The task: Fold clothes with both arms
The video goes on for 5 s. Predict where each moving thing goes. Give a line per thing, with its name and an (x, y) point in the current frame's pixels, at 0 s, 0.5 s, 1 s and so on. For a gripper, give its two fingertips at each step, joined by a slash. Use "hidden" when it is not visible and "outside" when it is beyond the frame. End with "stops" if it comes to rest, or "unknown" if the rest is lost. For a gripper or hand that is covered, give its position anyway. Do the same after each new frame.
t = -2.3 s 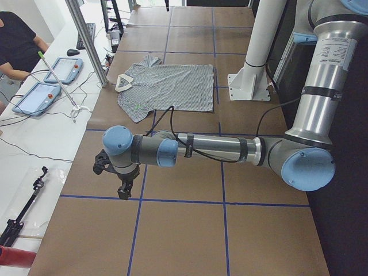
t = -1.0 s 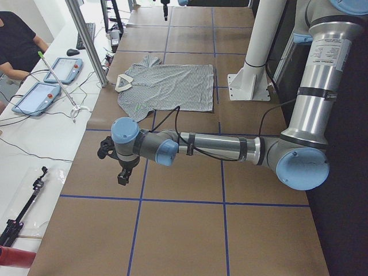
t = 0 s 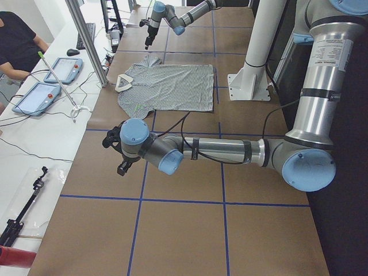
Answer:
robot's left gripper: (125, 171)/(137, 154) (127, 170)/(140, 155) (128, 170)/(142, 154) (129, 168)/(143, 153) (130, 168)/(143, 152) (132, 169)/(145, 153) (132, 168)/(145, 153) (132, 168)/(146, 152) (136, 167)/(149, 151) (132, 144)/(142, 129) (128, 129)/(135, 115)
robot's right gripper: (147, 52)/(151, 48) (147, 57)/(151, 54) (147, 57)/(150, 54) (148, 59)/(151, 56) (149, 58)/(149, 58) (147, 57)/(147, 57) (146, 64)/(146, 64) (143, 71)/(143, 71) (140, 72)/(143, 70) (146, 60)/(151, 56) (155, 45)/(159, 44)

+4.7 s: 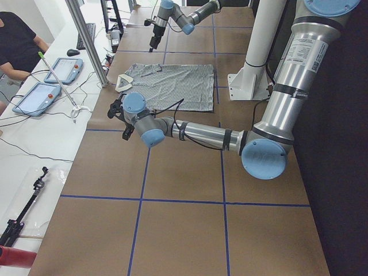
robot's left gripper: (129, 137)/(137, 122) (127, 126)/(133, 113) (126, 128)/(131, 116) (130, 126)/(132, 117) (133, 126)/(135, 118) (134, 125)/(136, 119) (135, 125)/(136, 120) (136, 125)/(137, 120) (137, 122)/(137, 121) (138, 106)/(138, 106) (142, 94)/(142, 93)
robot's right gripper: (151, 54)/(155, 51) (156, 41)/(160, 40) (157, 34)/(161, 33) stops

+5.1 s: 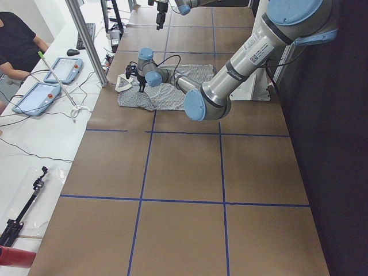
robot's left gripper: (142, 93)/(142, 93) (141, 93)/(141, 93) (139, 93)/(139, 92) (150, 88)/(152, 80) (168, 89)/(170, 80) (168, 92)/(170, 83) stops
robot's right gripper: (159, 32)/(162, 31) (159, 32)/(162, 31) (159, 32)/(162, 31) (162, 37)/(166, 37) (181, 61)/(185, 60) (198, 67)/(203, 63) (204, 68)/(209, 64) (207, 70)/(211, 65) (208, 70)/(212, 65) (210, 70)/(213, 67) (212, 68)/(213, 68)

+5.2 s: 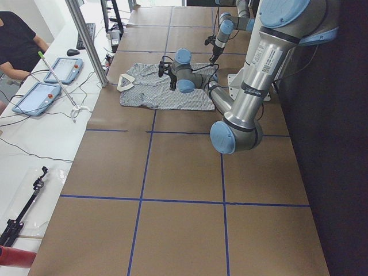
striped polo shirt: (169, 87) (169, 87) (169, 87) (169, 87) (169, 87) (173, 85) (178, 83) (169, 85) (161, 87) (158, 87) (157, 87)
robot's left gripper: (172, 90)/(173, 80) (197, 102)/(197, 93) (209, 111)/(207, 103) (213, 113)/(211, 107) (213, 109)/(213, 109) (219, 101)/(219, 101) (222, 88)/(222, 88) (191, 89)/(191, 89) (159, 97)/(159, 97) (144, 103)/(144, 103) (139, 106)/(139, 106)
robot's right gripper: (212, 67)/(212, 67) (211, 66)/(211, 66) (210, 66)/(211, 65) (210, 66)/(211, 65) (210, 66)/(211, 65) (212, 62)/(212, 62) (213, 49)/(213, 49) (193, 52)/(193, 52) (167, 58)/(167, 57) (149, 62)/(150, 62) (146, 64)/(146, 64)

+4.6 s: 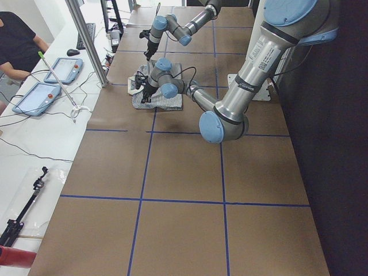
robot's left gripper: (143, 103)/(143, 103) (138, 106)/(138, 106) (136, 104)/(136, 104) (136, 99)/(136, 99) (139, 97)/(139, 97) (137, 101)/(137, 101) (135, 103)/(135, 103) (132, 103)/(132, 103) (133, 104)/(133, 104) (133, 104)/(133, 103) (136, 101)/(136, 100)
robot's right gripper: (149, 62)/(149, 62) (146, 64)/(146, 64) (145, 63)/(146, 63) (148, 62)/(149, 61) (152, 57)/(152, 56) (148, 57)/(149, 57) (146, 60)/(146, 60) (146, 62)/(146, 62) (145, 63)/(146, 63) (144, 63)/(148, 61) (162, 62)/(165, 60)

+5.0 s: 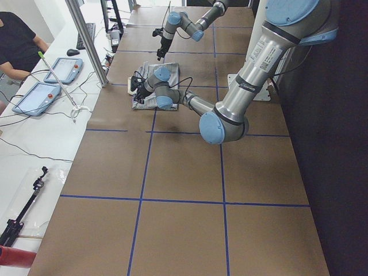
striped polo shirt: (155, 87) (155, 87) (155, 87) (156, 86) (159, 83) (162, 80) (167, 77) (179, 76) (191, 75) stops
robot's left gripper: (136, 101)/(136, 100) (137, 100)/(137, 99) (137, 100)/(137, 99) (137, 101)/(137, 100) (137, 103)/(137, 102) (137, 104)/(137, 102) (138, 101)/(138, 99) (144, 93)/(144, 92) (161, 90)/(162, 88) (185, 94)/(184, 88) (189, 100)/(188, 94)
robot's right gripper: (161, 62)/(164, 60) (172, 64)/(176, 62) (177, 66)/(181, 64) (178, 67)/(181, 65) (179, 66)/(179, 66) (179, 63)/(179, 63) (199, 56)/(199, 56) (226, 58)/(226, 58) (217, 55)/(219, 54) (195, 52)/(201, 50) (189, 53)/(195, 51)

